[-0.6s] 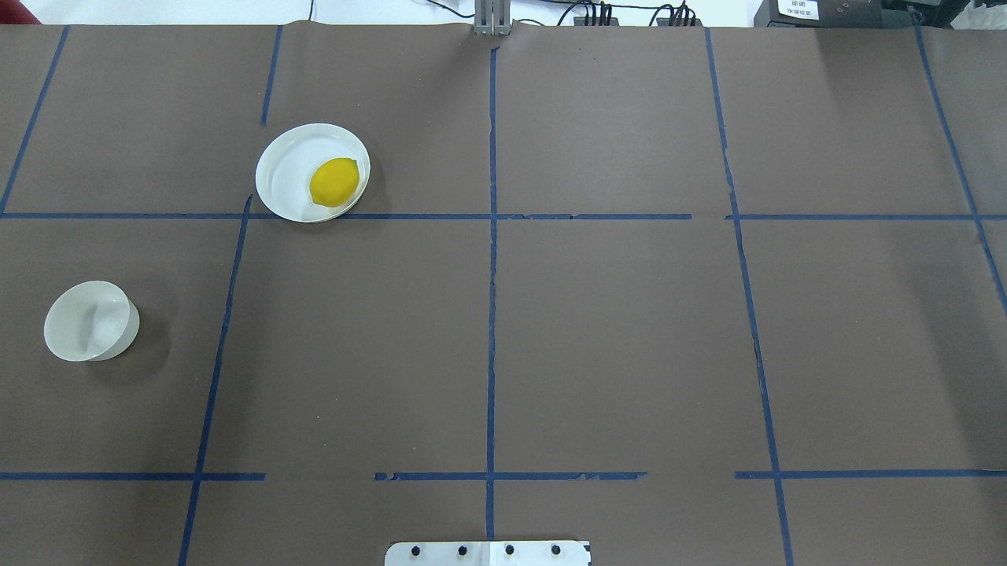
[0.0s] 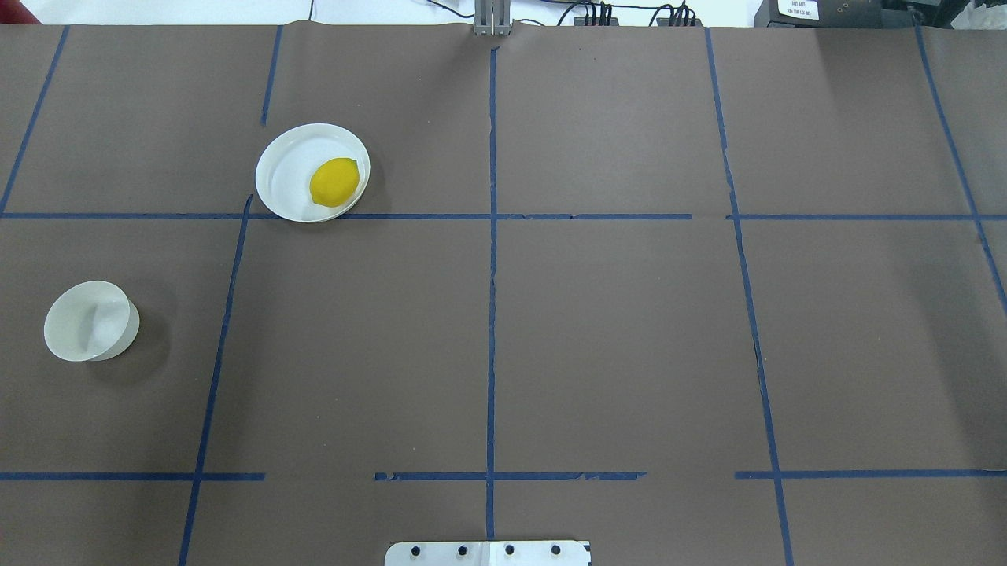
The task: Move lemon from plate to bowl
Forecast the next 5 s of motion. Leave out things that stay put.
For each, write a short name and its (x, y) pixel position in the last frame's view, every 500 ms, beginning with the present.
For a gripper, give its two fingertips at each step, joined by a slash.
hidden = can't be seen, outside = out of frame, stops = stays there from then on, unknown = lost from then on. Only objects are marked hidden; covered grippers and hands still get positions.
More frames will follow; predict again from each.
yellow lemon: (334, 181) (334, 181) (334, 181) (334, 181) (334, 181) (334, 181) (334, 181) (334, 181) (306, 162) (265, 134) (201, 146)
black robot gripper: outside outside (31, 121)/(25, 131) (176, 107)/(169, 119) (298, 129)/(290, 144) (346, 155)/(334, 171) (365, 169)/(349, 186) (363, 177)/(333, 183) (335, 160)/(293, 162) (294, 132)/(243, 134) (232, 142)/(174, 146)

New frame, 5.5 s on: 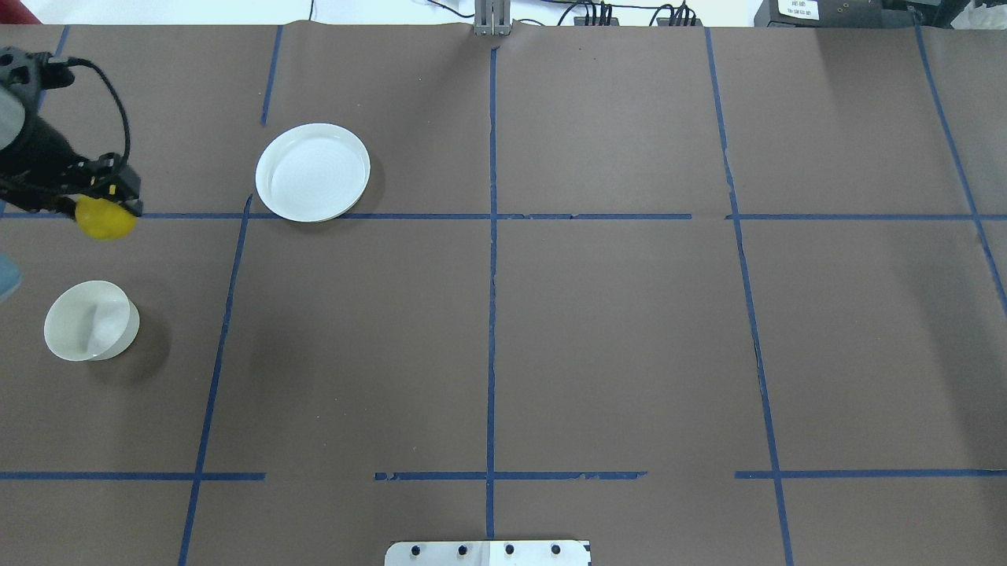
yellow lemon: (104, 215) (43, 278) (53, 306) (72, 323) stops
black robot gripper: (137, 208)/(76, 214) (75, 271)/(12, 277) (85, 298)/(24, 306) (101, 314)/(43, 322) (103, 307)/(46, 314) (87, 286)/(31, 286) outside outside outside outside outside

